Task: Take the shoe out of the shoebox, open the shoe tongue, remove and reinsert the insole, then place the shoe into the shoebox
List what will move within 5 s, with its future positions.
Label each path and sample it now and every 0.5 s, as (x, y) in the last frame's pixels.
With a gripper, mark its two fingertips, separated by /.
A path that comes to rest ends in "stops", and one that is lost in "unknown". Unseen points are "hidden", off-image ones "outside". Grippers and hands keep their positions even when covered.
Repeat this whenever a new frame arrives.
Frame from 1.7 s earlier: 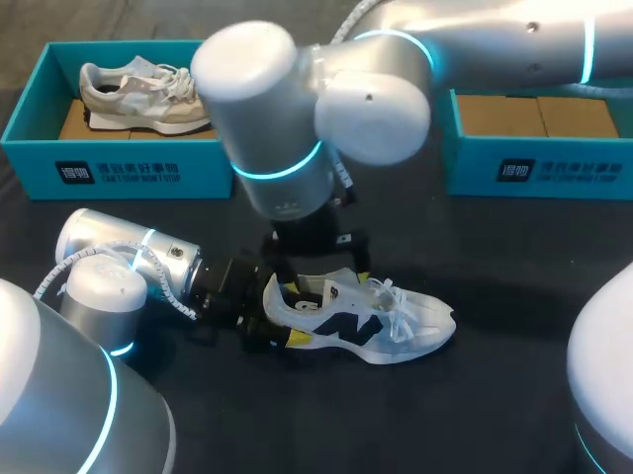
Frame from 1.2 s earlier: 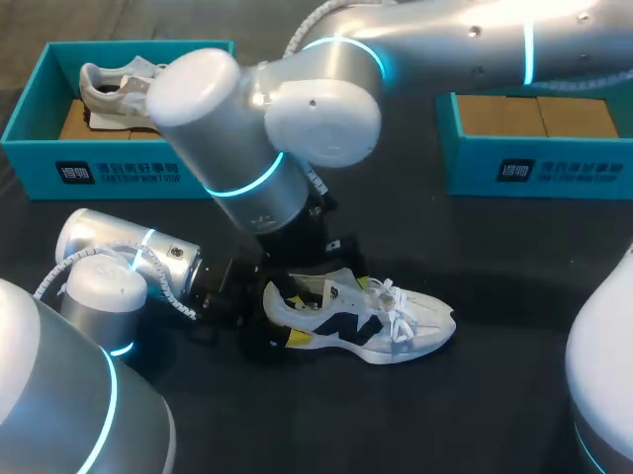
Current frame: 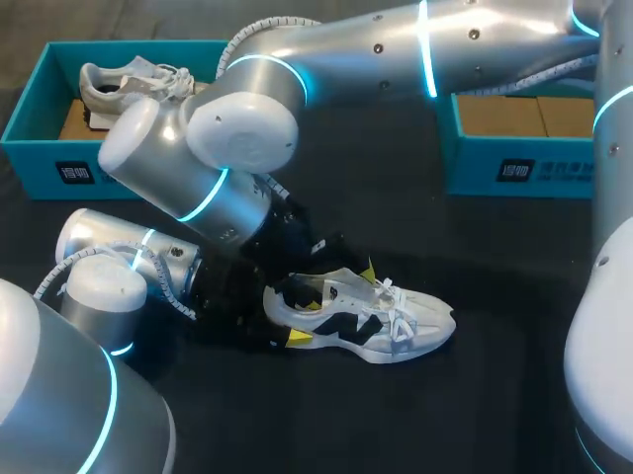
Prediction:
robot's right gripper: (331, 306)/(372, 282) (338, 301)/(381, 276) (348, 296)/(395, 274) (339, 303)/(387, 286) (360, 295)/(375, 290) (370, 286)/(372, 285) (400, 286)/(401, 286) (417, 291)/(419, 291) (424, 294)/(426, 294) (417, 290)/(442, 302) (392, 273)/(449, 293)

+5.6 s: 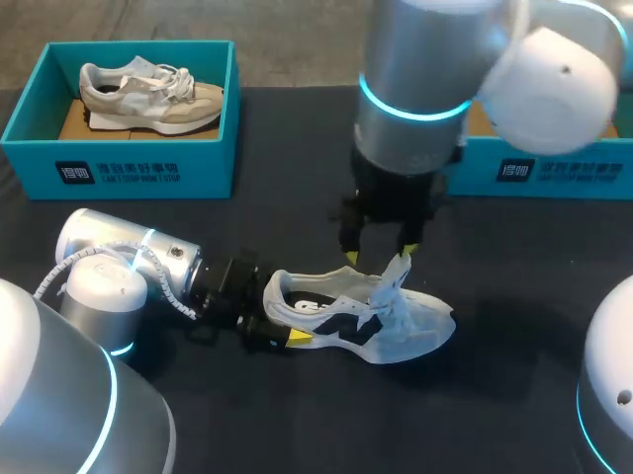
robot's right gripper: (355, 259)/(396, 254) (344, 261)/(345, 260) (337, 259)/(337, 259) (347, 258)/(347, 258) (339, 273)/(339, 273) (329, 274)/(329, 274) (326, 287)/(326, 287) (333, 301)/(333, 301) (345, 305)/(345, 305) (353, 302)/(353, 302) (353, 311)/(356, 293)

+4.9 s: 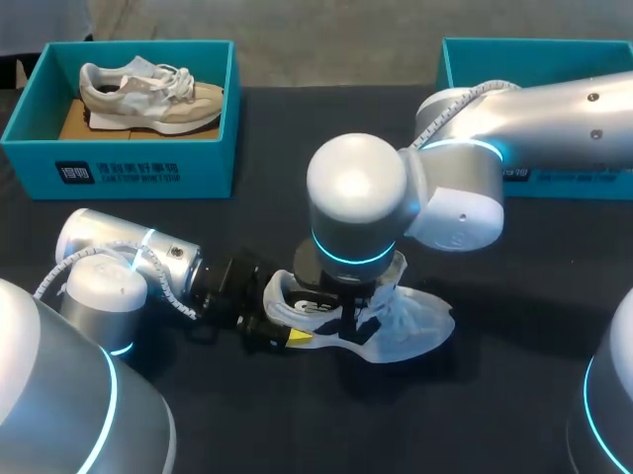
robot's right gripper: (353, 308)/(355, 295) (352, 316)/(355, 299) (348, 324)/(352, 309) (346, 322)/(346, 321) (343, 322)/(343, 321) (341, 316)/(341, 316) (343, 310)/(343, 309) (346, 309)/(346, 308) (352, 312)/(354, 303) (343, 312)/(348, 286) (330, 310)/(336, 289)

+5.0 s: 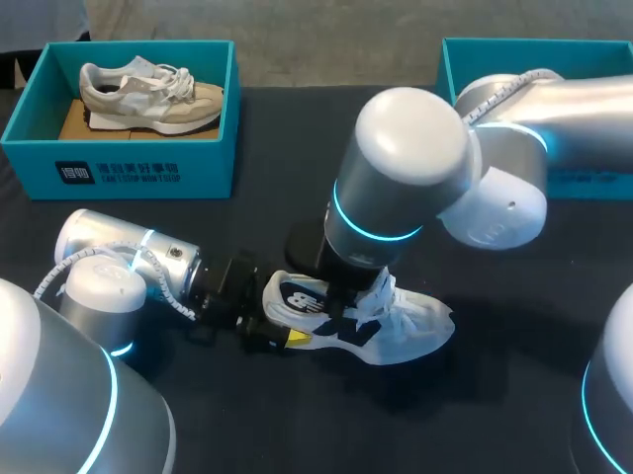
black insole: (358, 317) (358, 317) (358, 317) (358, 317) (358, 317) (358, 317) (356, 314) (352, 308) (349, 301) (345, 289) (341, 277)
robot's right gripper: (330, 310)/(336, 289) (321, 302)/(327, 282) (310, 302)/(316, 282) (307, 308)/(315, 290) (312, 312)/(318, 297) (312, 311)/(317, 300) (311, 309)/(312, 307) (307, 296)/(307, 294) (307, 275)/(307, 273) (306, 254)/(306, 252) (306, 236)/(307, 234)

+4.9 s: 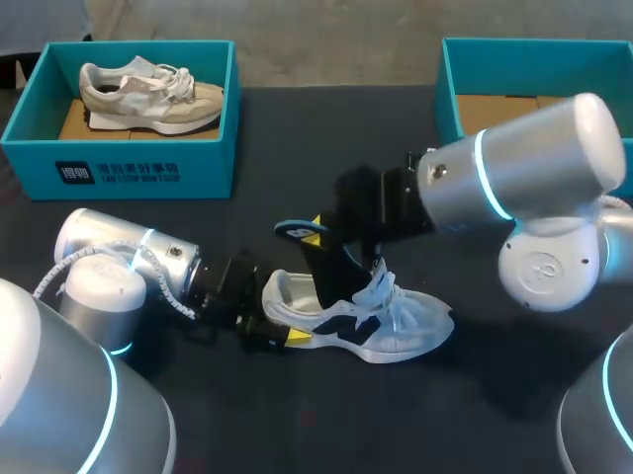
black insole: (341, 279) (338, 259) (338, 238) (337, 209) (329, 157) (338, 150) (371, 143) (406, 129) (421, 113) (427, 112) (459, 95)
robot's right gripper: (307, 239)/(307, 237) (302, 211)/(302, 209) (308, 199)/(308, 197) (304, 162)/(304, 160) (293, 118)/(293, 116) (308, 107)/(309, 105) (353, 97)/(352, 95) (403, 92)/(403, 90) (422, 49)/(422, 48) (430, 28)/(429, 28) (452, 18)/(452, 18)

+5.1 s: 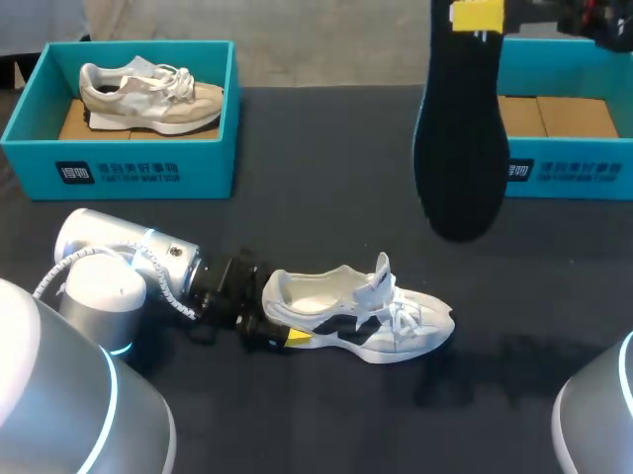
black insole: (464, 93) (483, 81) (503, 69) (511, 63) (503, 67) (496, 71) (493, 61) stops
robot's left gripper: (318, 298)/(310, 335) (318, 298)/(310, 335) (318, 298)/(310, 335) (318, 298)/(310, 335) (318, 298)/(310, 335) (318, 298)/(310, 335) (318, 298)/(310, 336) (313, 292)/(306, 333) (290, 288)/(280, 329) (269, 273)/(255, 316) (260, 266)/(245, 308)
robot's right gripper: (453, 17)/(453, 17) outside outside outside outside outside outside stops

